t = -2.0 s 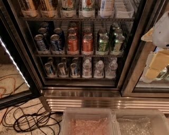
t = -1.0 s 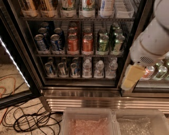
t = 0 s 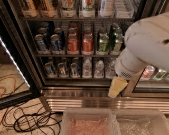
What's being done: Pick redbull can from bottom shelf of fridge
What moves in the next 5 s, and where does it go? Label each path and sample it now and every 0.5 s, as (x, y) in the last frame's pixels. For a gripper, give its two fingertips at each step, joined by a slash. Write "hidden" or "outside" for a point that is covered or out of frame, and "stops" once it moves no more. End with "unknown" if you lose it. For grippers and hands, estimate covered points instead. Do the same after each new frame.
robot gripper with yellow fingers: (111, 96)/(118, 66) (98, 101)/(105, 76) (92, 102)/(100, 79) (90, 103)/(97, 81) (82, 105)/(90, 88) (79, 104)/(88, 88) (77, 103)/(86, 88) (72, 99)/(83, 86) (71, 98)/(83, 86) (70, 95)/(82, 84) (68, 92)/(79, 82)

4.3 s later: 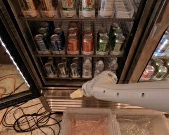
robot gripper with yellow fingers: (71, 96)/(82, 85) (69, 93)/(80, 83) (67, 90)/(78, 81) (66, 86)/(77, 79) (67, 83)/(78, 77) (68, 80)/(80, 75) (68, 78)/(80, 73) (67, 76)/(80, 72) (68, 74)/(81, 70) (68, 73)/(81, 70) (68, 71)/(81, 69)

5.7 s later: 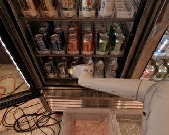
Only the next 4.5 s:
Red Bull can: (75, 70) (76, 69) (76, 69) (75, 69) (74, 68) (71, 75) (70, 82) (72, 86) (75, 94) (79, 106)
robot gripper with yellow fingers: (68, 70)/(81, 68) (70, 69)/(80, 68) (71, 69)/(79, 68) (70, 69)/(79, 67) (69, 69)/(78, 67) (65, 76)/(75, 73) (65, 84)/(74, 80) (66, 87)/(75, 84) (69, 96)/(78, 92) (73, 107)/(82, 103)

